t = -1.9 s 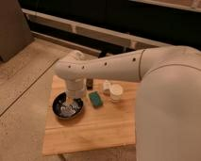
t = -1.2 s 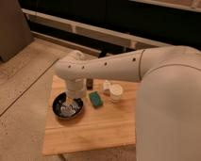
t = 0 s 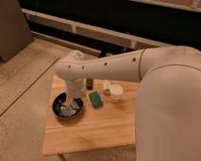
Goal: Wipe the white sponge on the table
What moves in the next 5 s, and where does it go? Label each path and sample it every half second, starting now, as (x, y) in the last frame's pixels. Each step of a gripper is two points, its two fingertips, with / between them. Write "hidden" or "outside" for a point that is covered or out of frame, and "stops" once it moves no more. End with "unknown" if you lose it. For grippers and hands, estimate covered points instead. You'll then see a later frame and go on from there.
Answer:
robot's right gripper: (70, 106)/(89, 104) (70, 102)/(90, 100) (73, 101)/(92, 98) (74, 103)/(93, 99) (87, 97)/(105, 94) (92, 97)/(109, 95) (94, 98)/(110, 93) (90, 95)/(104, 88) (82, 93)/(96, 88) (83, 94)/(97, 89) (84, 96)/(99, 91)

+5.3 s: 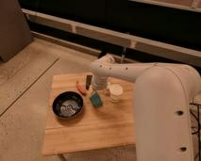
green sponge: (96, 100) (96, 99) (96, 99) (95, 99) (95, 98) (94, 98) (90, 100) (89, 106) (91, 109) (95, 112) (102, 112)
black metal bowl: (68, 106) (68, 106) (68, 106) (68, 106) (68, 106) (68, 106) (68, 106) (64, 107) stops
robot's right gripper: (89, 96)/(104, 93) (90, 98)/(105, 95) (87, 102)/(101, 97) (89, 102)/(97, 99) (94, 98)/(95, 98) (92, 97)/(93, 97) (90, 100)/(91, 99) (87, 104)/(88, 104) (88, 110)/(90, 109) (97, 114)/(99, 114) (107, 111)/(108, 111)

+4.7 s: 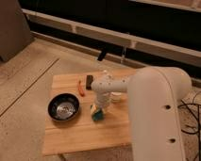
green sponge: (97, 114) (105, 111) (101, 104) (94, 102) (87, 100) (88, 107) (95, 114) (100, 114) (101, 111) (105, 107) (103, 102)
robot's right gripper: (102, 114)/(104, 113) (107, 109)/(108, 109) (102, 103)/(103, 103) (93, 99)/(94, 99) (82, 102)/(83, 102) (84, 108)/(86, 107) (92, 112)/(93, 112) (98, 113)/(99, 113) (98, 111)/(99, 110) (102, 107)/(103, 107) (101, 103)/(102, 102)

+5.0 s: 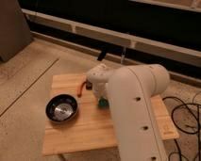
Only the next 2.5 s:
green sponge: (103, 102) (101, 100) (92, 99) (90, 102) (88, 105) (86, 107)
robot's right gripper: (101, 103)/(102, 102) (97, 101)/(98, 100) (89, 98)/(90, 97) (82, 101)/(83, 100) (82, 105)/(83, 105) (86, 111)/(87, 110)

